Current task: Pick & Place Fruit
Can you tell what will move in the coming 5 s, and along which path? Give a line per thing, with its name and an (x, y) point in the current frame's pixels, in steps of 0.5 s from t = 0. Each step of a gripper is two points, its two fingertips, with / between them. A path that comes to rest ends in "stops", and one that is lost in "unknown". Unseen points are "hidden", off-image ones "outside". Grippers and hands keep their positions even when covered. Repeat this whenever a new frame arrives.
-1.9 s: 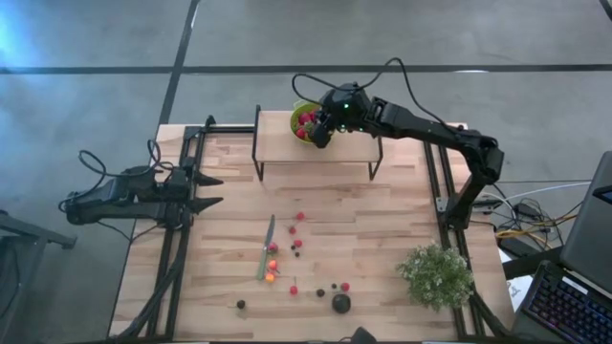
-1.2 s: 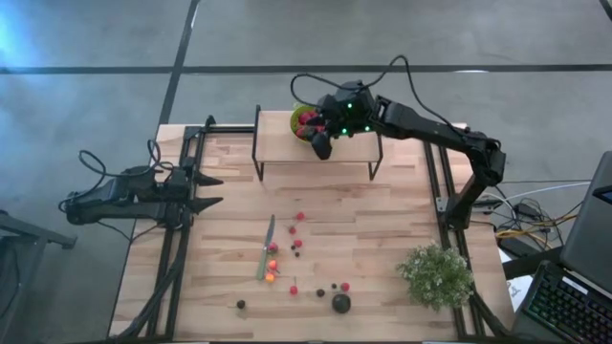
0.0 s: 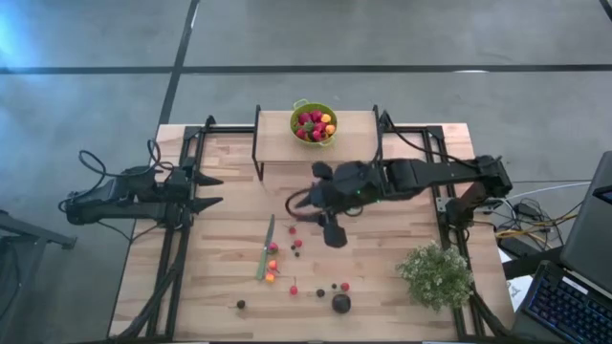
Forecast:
robot's right gripper: (298, 218)/(297, 207) (314, 258)/(312, 251) (326, 280)/(325, 276) (339, 290)/(339, 288) (340, 295)/(339, 287) (332, 301)/(329, 286) (320, 300)/(317, 285) (320, 302)/(316, 287) (322, 299)/(319, 286) stops

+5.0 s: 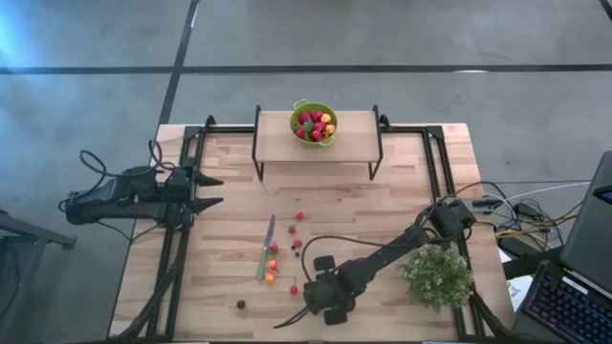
robot's right gripper: (320, 296)/(319, 290) (317, 290)/(317, 284) (315, 266)/(314, 260) (309, 214)/(309, 208) (311, 175)/(312, 169) (318, 138)/(322, 132) (321, 124)/(325, 119) (321, 126)/(327, 118) (313, 137)/(320, 125) (316, 194)/(318, 182) (325, 238)/(326, 228)

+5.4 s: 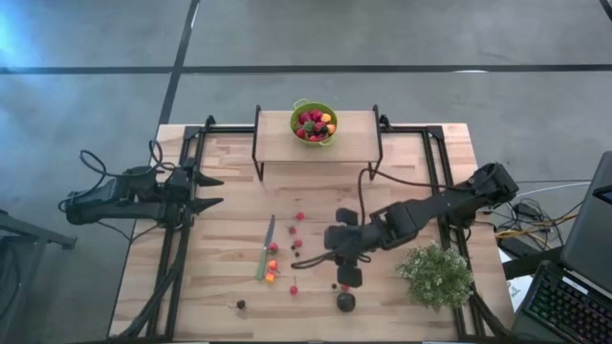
robot's right gripper: (327, 257)/(327, 249) (331, 281)/(330, 270) (330, 291)/(328, 277) (325, 293)/(324, 281) (329, 292)/(331, 279) (333, 291)/(335, 281) (333, 290)/(333, 283) (333, 288)/(333, 284) (328, 287)/(328, 283) (326, 282)/(326, 280) (321, 262)/(321, 262)

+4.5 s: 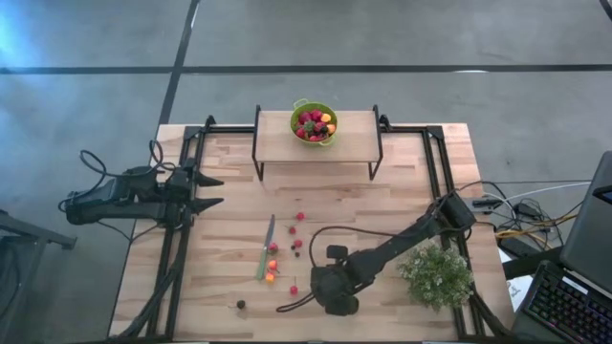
robot's right gripper: (326, 282)/(326, 280) (321, 262)/(321, 262) (319, 249)/(319, 249) (324, 231)/(325, 223) (323, 232)/(326, 221) (326, 227)/(329, 217) (323, 226)/(325, 218) (324, 228)/(327, 219) (324, 226)/(326, 220) stops

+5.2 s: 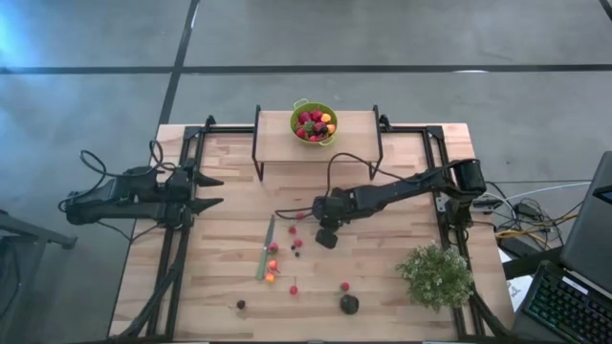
robot's right gripper: (320, 223)/(321, 221) (306, 205)/(307, 203) (305, 152)/(305, 151) (319, 126)/(320, 124) (315, 122)/(320, 117) (311, 128)/(319, 120) (313, 127)/(319, 122) (306, 168)/(307, 166) (333, 224)/(333, 223) (348, 269)/(349, 266) (327, 288)/(326, 280)

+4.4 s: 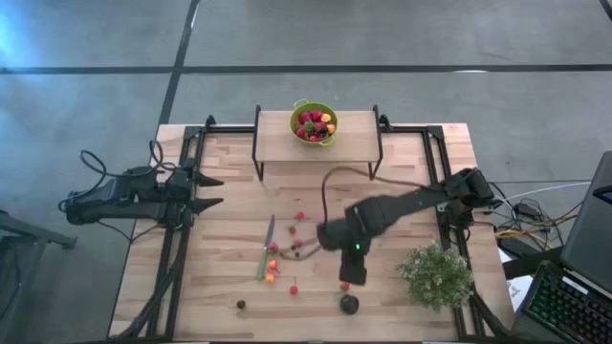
robot's right gripper: (349, 265)/(349, 262) (331, 287)/(330, 280) (327, 291)/(325, 279) (328, 300)/(326, 288) (337, 299)/(336, 287) (337, 297)/(336, 292) (337, 291)/(337, 290) (330, 273)/(330, 273) (322, 258)/(322, 258) (316, 228)/(316, 228) (301, 188)/(301, 188)

